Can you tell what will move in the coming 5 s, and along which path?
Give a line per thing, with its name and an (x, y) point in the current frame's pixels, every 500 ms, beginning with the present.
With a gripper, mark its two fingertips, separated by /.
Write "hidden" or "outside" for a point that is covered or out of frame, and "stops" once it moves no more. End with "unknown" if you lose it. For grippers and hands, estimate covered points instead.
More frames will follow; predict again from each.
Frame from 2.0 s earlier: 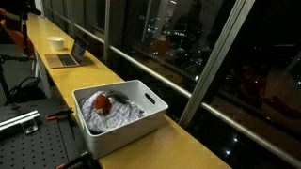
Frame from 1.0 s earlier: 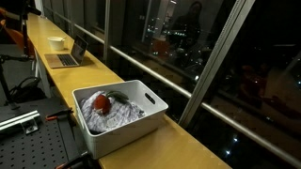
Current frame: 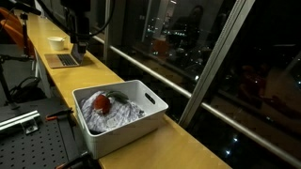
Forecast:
red plush radish with green leaves: (106, 101) (106, 101) (106, 101) (106, 100) (105, 96) (105, 91) (99, 59) (96, 36) (98, 44) (91, 48) (87, 53)
gripper: (82, 53)/(75, 44) (97, 69)/(89, 63) (103, 90)/(97, 81) (103, 102)/(97, 92) (102, 113)/(98, 104) (100, 105)/(99, 102) (94, 62)/(93, 62) (94, 37)/(92, 37) (98, 44)/(95, 44) (89, 49)/(87, 48) (87, 52)/(83, 50)

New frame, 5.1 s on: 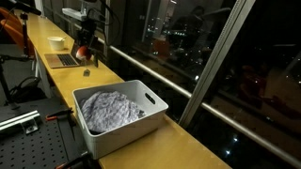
red plush radish with green leaves: (87, 54) (80, 90) (80, 90) (80, 90) (80, 90) (80, 90) (80, 90) (80, 90) (80, 90) (80, 90) hidden
grey-white patterned cloth: (110, 112) (110, 112) (110, 112) (110, 112) (109, 114) (108, 114) (106, 112) (100, 98) (93, 64) (83, 37) (76, 47)
gripper: (88, 53)/(82, 50) (99, 56)/(89, 50) (119, 72)/(110, 65) (125, 93)/(117, 85) (114, 117)/(109, 106) (109, 119)/(107, 111) (100, 107)/(99, 106) (93, 83)/(93, 81) (94, 29)/(94, 29) outside outside

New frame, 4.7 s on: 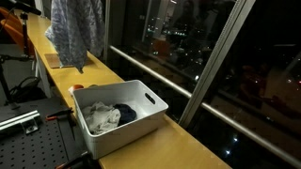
grey-white patterned cloth: (77, 29) (75, 62) (75, 83) stops
gripper: outside outside outside outside (113, 26)/(105, 24) (111, 70)/(101, 66) (115, 98)/(103, 94) (126, 110)/(114, 105) (121, 119)/(111, 112) (115, 124)/(106, 116) (113, 121)/(109, 116)

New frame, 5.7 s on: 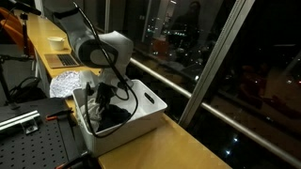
beige cloth: (93, 115) (90, 86) (85, 49) (79, 23) (74, 29) (76, 44) (77, 62) (77, 76) stops
dark navy cloth: (112, 118) (110, 99) (105, 59) (99, 29) (92, 34) (92, 50) (93, 67) (95, 80) stops
gripper: (100, 119)/(99, 116) (103, 86)/(102, 83) (105, 31)/(103, 30) (92, 2)/(89, 2) (88, 16)/(86, 16) (91, 27)/(85, 24) (93, 25)/(83, 21) (93, 27)/(83, 23) (94, 28)/(83, 24) (101, 38)/(88, 35) (101, 50)/(87, 48)

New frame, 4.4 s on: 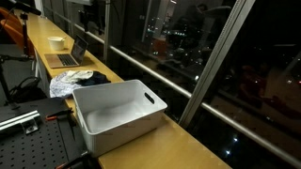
beige cloth: (77, 76) (77, 76) (77, 76) (77, 76) (77, 76) (76, 76) (80, 67) (85, 55) (90, 50) (95, 52) (98, 57)
dark navy cloth: (95, 80) (95, 80) (95, 80) (95, 80) (94, 80) (94, 79) (96, 72) (100, 62) (106, 53) (113, 45) (118, 45)
gripper: (100, 35)/(88, 32) (101, 48)/(87, 46) (101, 62)/(87, 60) (99, 77)/(86, 74) (97, 83)/(85, 80) (93, 80)/(88, 78) (89, 71)/(87, 70) (97, 49)/(95, 49) (106, 20)/(104, 20) outside (118, 4)/(115, 4)

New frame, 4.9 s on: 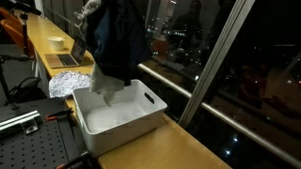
grey-white patterned cloth: (75, 85) (75, 85) (75, 85) (75, 85) (75, 85) (75, 85) (75, 85) (75, 85) (74, 86) (78, 85) (82, 83)
beige cloth: (99, 54) (92, 79) (92, 100) (94, 108) stops
dark navy cloth: (119, 38) (112, 85) (111, 109) (112, 114) stops
gripper: outside (115, 41)/(112, 41) (114, 56)/(103, 52) (103, 46)/(89, 42) (94, 52)/(81, 48) (91, 62)/(79, 57) (85, 69)/(73, 64) (84, 79)/(72, 75) (85, 89)/(73, 85) (86, 95)/(77, 92) (87, 88)/(84, 87)

